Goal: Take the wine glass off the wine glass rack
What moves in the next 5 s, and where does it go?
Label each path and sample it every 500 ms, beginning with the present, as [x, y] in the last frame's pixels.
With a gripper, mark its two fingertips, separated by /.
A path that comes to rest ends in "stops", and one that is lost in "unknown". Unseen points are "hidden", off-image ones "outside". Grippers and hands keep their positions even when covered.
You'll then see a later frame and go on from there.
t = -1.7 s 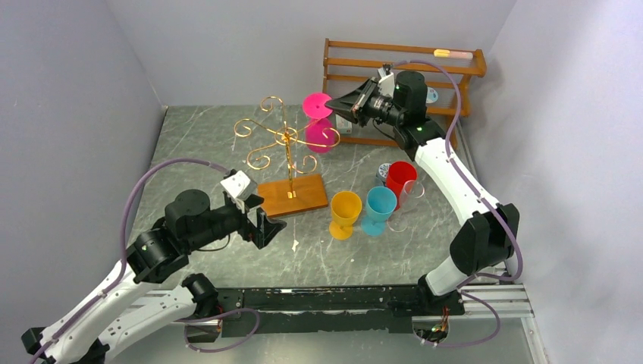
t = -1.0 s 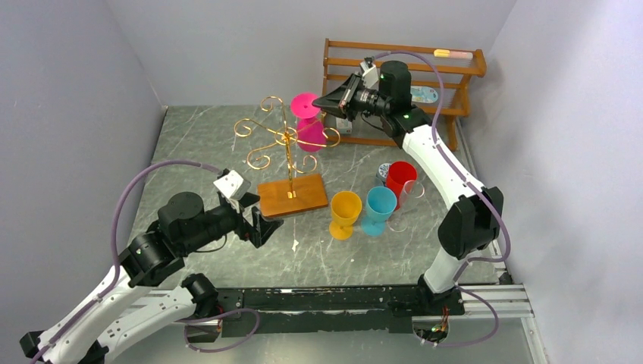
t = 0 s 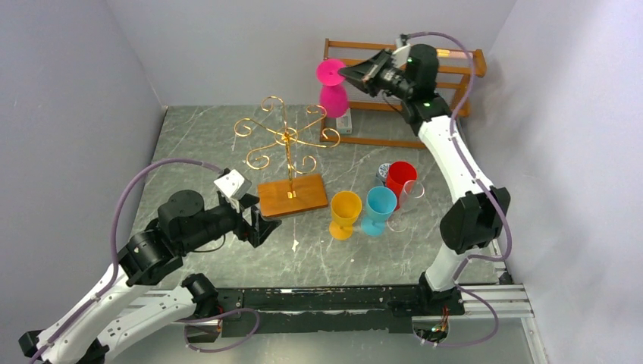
pink plastic wine glass: [333, 92] [363, 112] [386, 136] [375, 177] [360, 191] [342, 197] [327, 198] [315, 206] [312, 204] [310, 202] [312, 208]
robot's left gripper: [260, 199]/[281, 219] [267, 201]/[287, 222] [284, 207]/[299, 225] [298, 207]/[307, 223] [309, 208]/[313, 226] [307, 207]/[313, 226] [305, 204]/[309, 223] [308, 209]/[310, 217] [309, 215]/[312, 223] [312, 220]/[312, 221] [315, 231]/[315, 231]
robot's right gripper: [339, 72]/[339, 72] [381, 91]/[381, 91] [392, 138]/[392, 138] [383, 187]/[383, 187] [379, 184]/[379, 184] [354, 185]/[354, 185] [334, 190]/[334, 190] [319, 204]/[319, 204] [316, 204]/[316, 204] [315, 206]/[315, 206] [318, 208]/[324, 202]

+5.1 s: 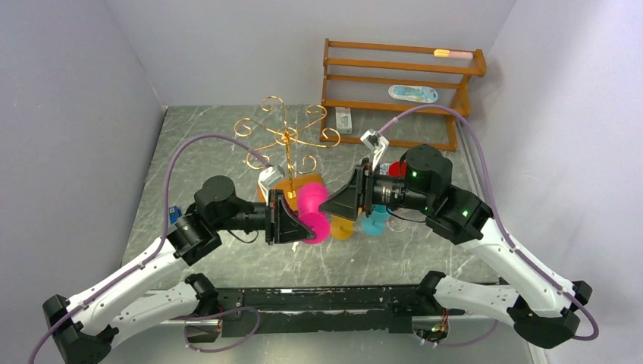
pink plastic wine glass: [312, 209] [307, 216] [314, 222] [316, 225] [318, 228] [320, 227] [321, 229] [321, 229] stops
robot's left gripper: [314, 234]/[314, 234] [299, 251]/[299, 252] [300, 262]/[299, 263] [297, 267]/[297, 268] [298, 268]/[298, 269] [298, 268]/[298, 269] [297, 270]/[296, 271] [297, 270]/[296, 271] [296, 271]/[295, 272] [298, 266]/[294, 275] [299, 257]/[292, 278]
robot's right gripper: [320, 206]/[327, 199] [326, 187]/[344, 183] [334, 188]/[345, 187] [333, 199]/[335, 198] [331, 204]/[332, 205] [331, 209]/[330, 209] [331, 213]/[330, 213] [330, 212]/[330, 211] [330, 212]/[329, 211] [331, 217]/[330, 216] [330, 219]/[330, 219]

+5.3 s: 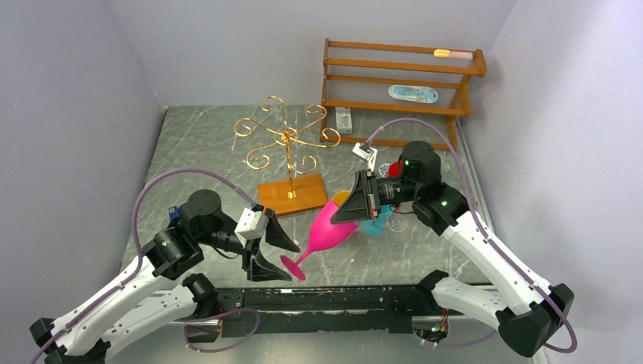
pink plastic wine glass: [325, 233] [342, 231] [349, 238] [344, 249] [356, 246] [361, 241] stops
robot's left gripper: [299, 250]/[292, 277] [299, 238]/[297, 266] [283, 209]/[295, 236] [270, 199]/[289, 223] [257, 194]/[280, 215] [259, 195]/[282, 215] [261, 196]/[284, 216] [261, 196]/[284, 216] [260, 195]/[283, 216] [250, 193]/[276, 210] [220, 192]/[253, 194]
robot's right gripper: [331, 220]/[331, 220] [343, 220]/[344, 220] [347, 231]/[347, 231] [332, 253]/[333, 252] [349, 250]/[350, 249] [349, 248]/[350, 247] [353, 243]/[354, 242] [354, 234]/[355, 233] [351, 237]/[354, 236] [344, 234]/[351, 231] [352, 209]/[378, 203]

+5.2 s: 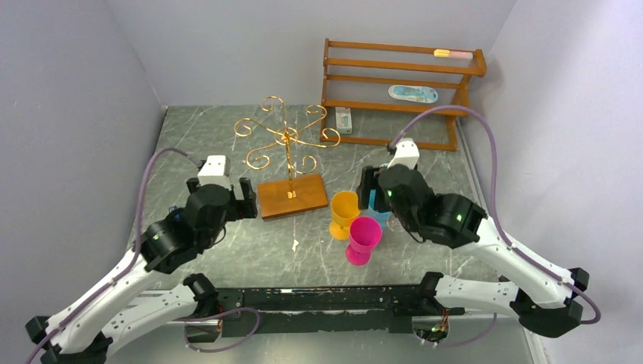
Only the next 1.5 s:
robot's left gripper: [221, 193]/[254, 193] [210, 194]/[243, 191] [178, 174]/[211, 165] [161, 130]/[198, 121]
robot's right gripper: [359, 189]/[386, 187] [389, 157]/[417, 163] [403, 128]/[435, 136] [413, 90]/[449, 94]

